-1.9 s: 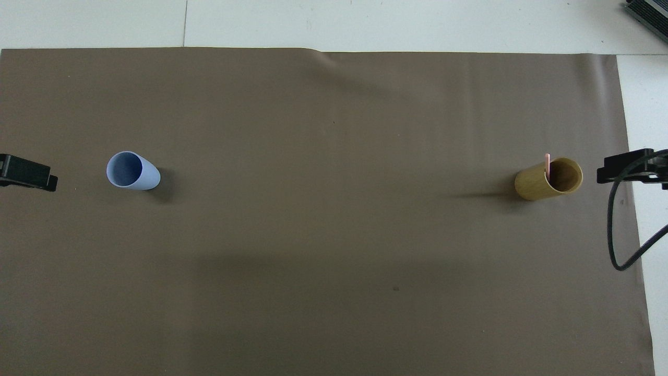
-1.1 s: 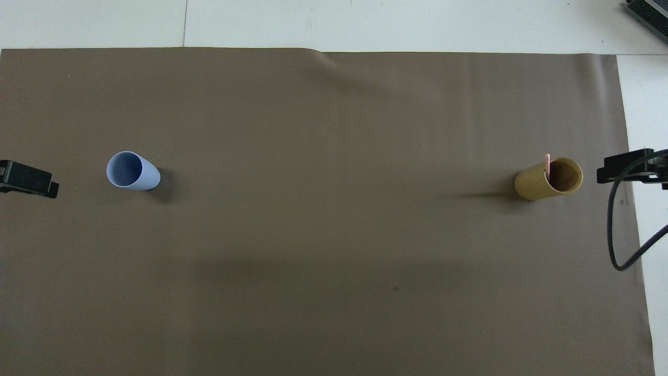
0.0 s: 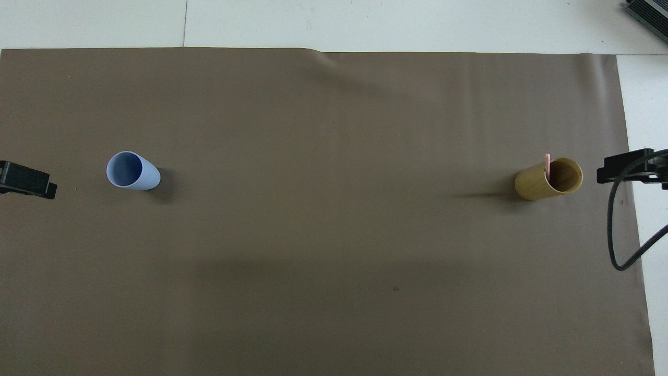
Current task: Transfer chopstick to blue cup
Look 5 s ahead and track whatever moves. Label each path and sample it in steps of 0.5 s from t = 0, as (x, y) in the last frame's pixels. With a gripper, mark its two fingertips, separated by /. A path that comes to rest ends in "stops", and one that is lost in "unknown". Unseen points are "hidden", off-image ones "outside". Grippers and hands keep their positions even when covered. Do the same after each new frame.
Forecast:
blue cup: (133, 171) (133, 171) (133, 171) (133, 171) (133, 171) (134, 171) (135, 171) (162, 164) (254, 178) (339, 200) (361, 211)
robot's left gripper: (47, 190)/outside (44, 184)/outside (44, 166)/outside (70, 168)/(21, 169) (111, 172)/(70, 174) (122, 174)/(90, 175) (112, 170)/(110, 170) (186, 168)/(185, 168) (281, 194)/(280, 194) (333, 204)/(331, 204) (347, 214)/(338, 215)
robot's right gripper: (665, 179)/(604, 173) (665, 179)/(604, 173) (665, 179)/(604, 173) outside/(612, 173) outside/(612, 173) outside/(612, 173) outside/(612, 170) outside/(613, 170) outside/(617, 170) outside/(612, 172) (644, 155)/(594, 174)

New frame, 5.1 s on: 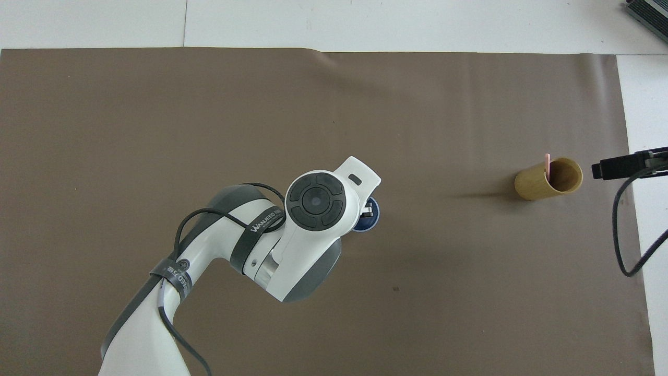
pink chopstick: (546, 173) (546, 173) (546, 173) (546, 173) (546, 173) (546, 173) (549, 171) (555, 163) (550, 150) (430, 146) (378, 156)
robot's left gripper: (350, 214)/(335, 215) (348, 205)/(306, 206) (228, 183)/(181, 182) (149, 171)/(97, 168) (78, 170)/(15, 167) (73, 182)/(11, 179) (57, 183)/outside stops
robot's right gripper: (641, 150)/(596, 176) (610, 142)/(591, 186) (576, 141)/(563, 183) (563, 134)/(549, 175) (545, 146)/(538, 165) (543, 153)/(542, 157) (552, 153)/(551, 157) (569, 134)/(567, 138) (565, 118)/(563, 122) (419, 111)/(415, 115) (347, 136)/(344, 140)

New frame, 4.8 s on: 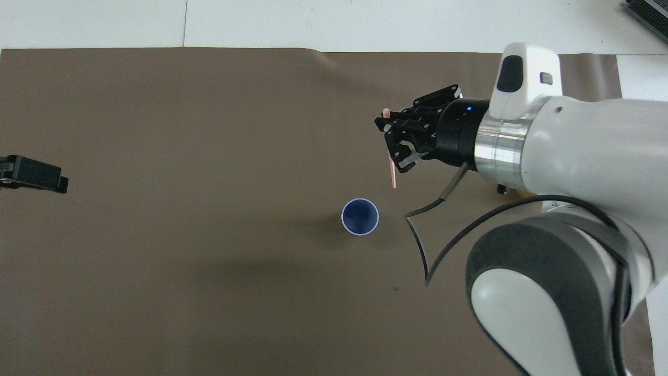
pink chopstick: (390, 148) (358, 169) (347, 183) (348, 194) (348, 202) stops
robot's right gripper: (360, 126)/(357, 129) (335, 147)/(332, 151) (337, 163)/(334, 166) (336, 172)/(333, 175) (341, 181)/(334, 190) (355, 173)/(327, 207) (383, 149)/(349, 179) (470, 120)/(428, 144) (559, 132)/(504, 144) (634, 156)/(573, 153) (646, 169)/(586, 158)

